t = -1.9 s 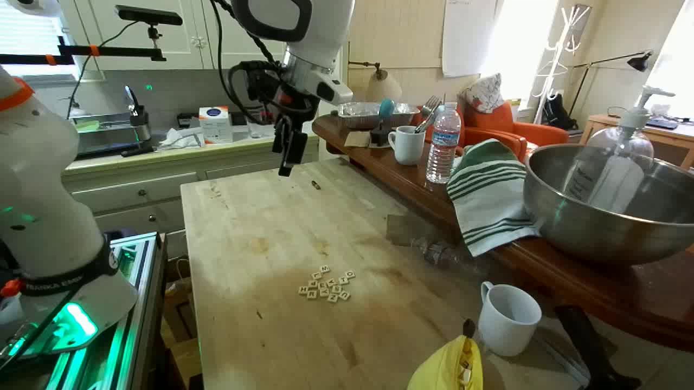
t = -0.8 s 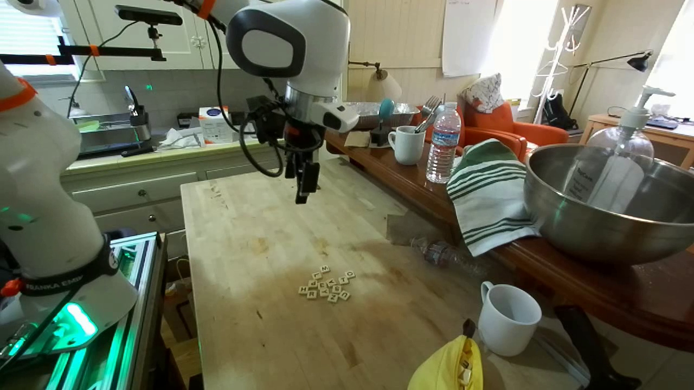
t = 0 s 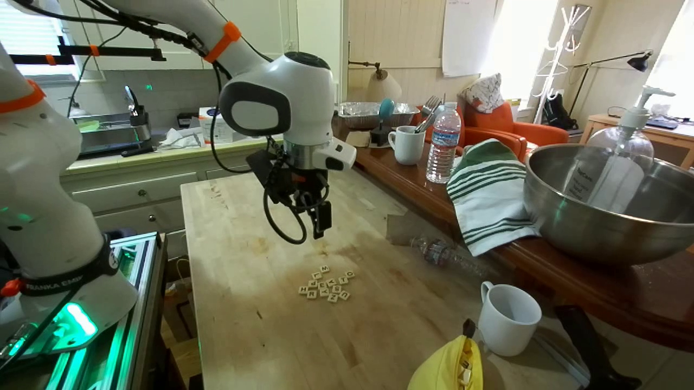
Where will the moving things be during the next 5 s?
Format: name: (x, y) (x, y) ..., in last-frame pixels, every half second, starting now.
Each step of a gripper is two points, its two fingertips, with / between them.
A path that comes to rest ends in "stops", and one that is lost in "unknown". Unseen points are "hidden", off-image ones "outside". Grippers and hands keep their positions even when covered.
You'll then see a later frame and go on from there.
cream letter tile: (325, 269) (325, 269) (325, 269) (325, 269) (325, 269) hidden hidden hidden (318, 260) (313, 252) (308, 245)
gripper: (318, 237)/(301, 214) (318, 239)/(301, 216) (322, 248)/(305, 228) (322, 255)/(315, 249) (326, 261)/(325, 261) (326, 267)/(326, 267) (326, 268)/(326, 268) (324, 266)/(324, 265) (318, 260)/(318, 259) (314, 251)/(313, 250) (307, 242)/(307, 242)

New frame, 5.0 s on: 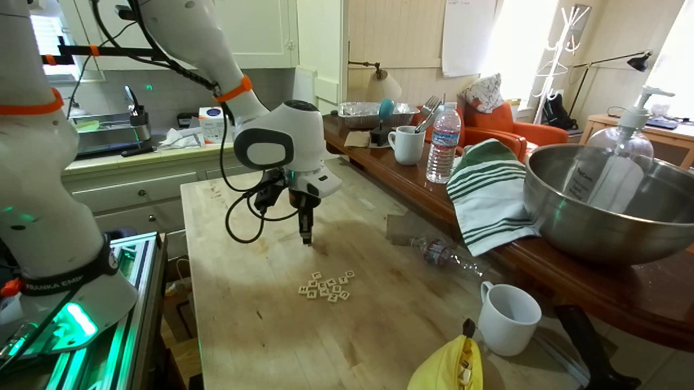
cream letter tile: (308, 245) (305, 242) (302, 238) (299, 235) (298, 235) (297, 234) (297, 234) (297, 234) (297, 234) hidden hidden
gripper: (307, 242)/(307, 242) (305, 240)/(305, 239) (302, 236)/(302, 236) (299, 233)/(299, 233) (298, 231)/(298, 231) (301, 222)/(301, 222) (302, 231)/(302, 231) (316, 239)/(316, 239) (325, 253)/(325, 253) (330, 272)/(330, 271) (330, 280)/(330, 280)

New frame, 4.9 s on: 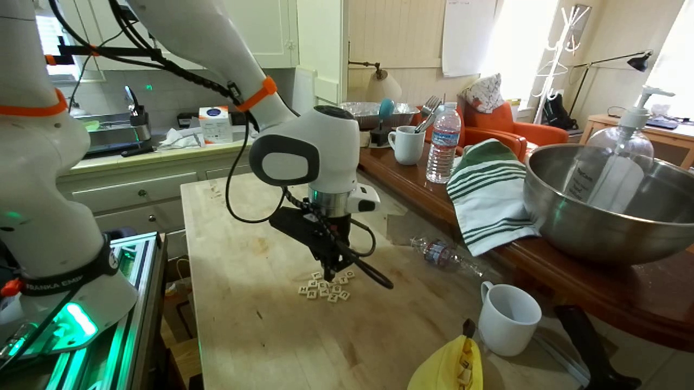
cream letter tile: (331, 283) hidden hidden (331, 266) (327, 260) (318, 253) (311, 248) (311, 248) hidden hidden hidden
gripper: (329, 279)/(329, 279) (332, 281)/(331, 281) (332, 281)/(332, 281) (330, 270)/(330, 269) (329, 258)/(329, 257) (315, 249)/(315, 249) (314, 243)/(314, 242) (312, 245)/(312, 245) stops

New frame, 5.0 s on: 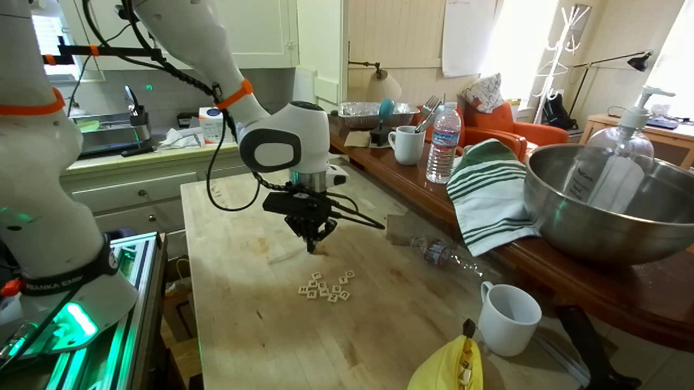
gripper: (312, 250)/(312, 250) (312, 250)/(312, 250) (311, 249)/(311, 249) (310, 248)/(310, 248) (304, 245)/(304, 245) (307, 237)/(307, 237) (305, 238)/(304, 237) (305, 242)/(305, 242) (311, 246)/(311, 245) stops

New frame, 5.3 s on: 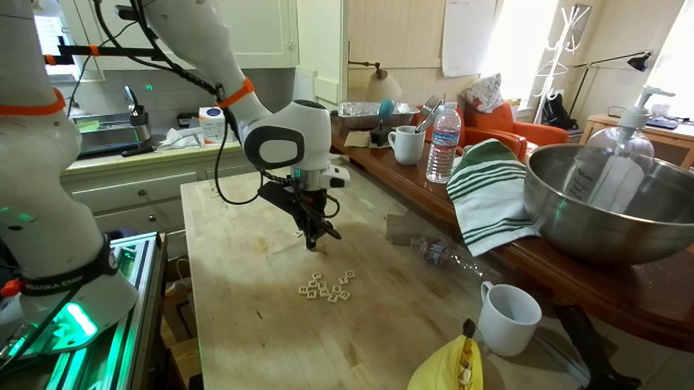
gripper: (312, 247)/(311, 247) (309, 245)/(308, 245) (307, 242)/(307, 242) (306, 241)/(306, 241) (305, 239)/(305, 239) (304, 238)/(304, 238) stops

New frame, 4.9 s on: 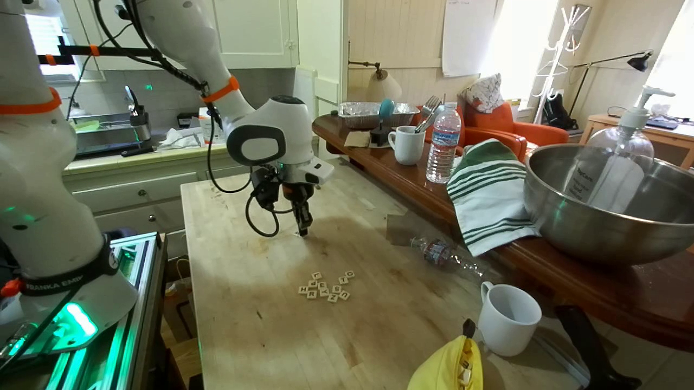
gripper: (304, 234)/(304, 234) (307, 228)/(307, 228) (316, 227)/(315, 227) (322, 238)/(322, 238) (331, 253)/(331, 253) (337, 263)/(337, 263) (337, 265)/(337, 265) (338, 269)/(337, 269) (346, 272)/(345, 272) (347, 277)/(346, 277) (346, 281)/(346, 281)

